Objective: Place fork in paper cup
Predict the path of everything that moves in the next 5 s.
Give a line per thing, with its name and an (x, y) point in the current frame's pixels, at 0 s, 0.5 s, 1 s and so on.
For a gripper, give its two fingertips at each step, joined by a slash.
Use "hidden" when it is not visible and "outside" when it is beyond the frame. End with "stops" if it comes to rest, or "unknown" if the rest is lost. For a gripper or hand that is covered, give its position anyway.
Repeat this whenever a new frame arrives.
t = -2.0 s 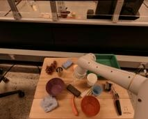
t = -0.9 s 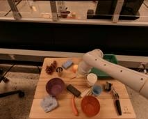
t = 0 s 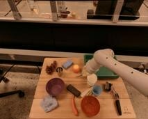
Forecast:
metal fork: (83, 75) (85, 75) (87, 76) (89, 76) (90, 77) (91, 77) (92, 78) (93, 78) (94, 78) (103, 87) (107, 92)
white paper cup: (92, 80) (92, 80) (92, 80) (92, 80) (92, 80) (92, 80) (92, 80) (92, 80) (92, 80) (95, 80) (98, 81)
robot's right gripper: (83, 73)/(83, 73) (85, 73)/(85, 73) (87, 74)/(86, 73) (88, 75)/(88, 74) (90, 75)/(90, 74) (92, 75)/(92, 74) (92, 76)/(92, 75) (93, 80)/(92, 73) (94, 84)/(92, 69) stops

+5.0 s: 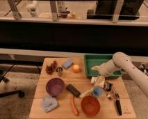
robot's right gripper: (95, 84)/(92, 69) (95, 84)/(91, 69) (94, 84)/(91, 69) (95, 85)/(90, 70) (95, 85)/(90, 70) (95, 86)/(91, 71) (96, 87)/(91, 71) (98, 88)/(93, 71) (100, 89)/(95, 72) (103, 89)/(97, 72) (104, 89)/(99, 72)

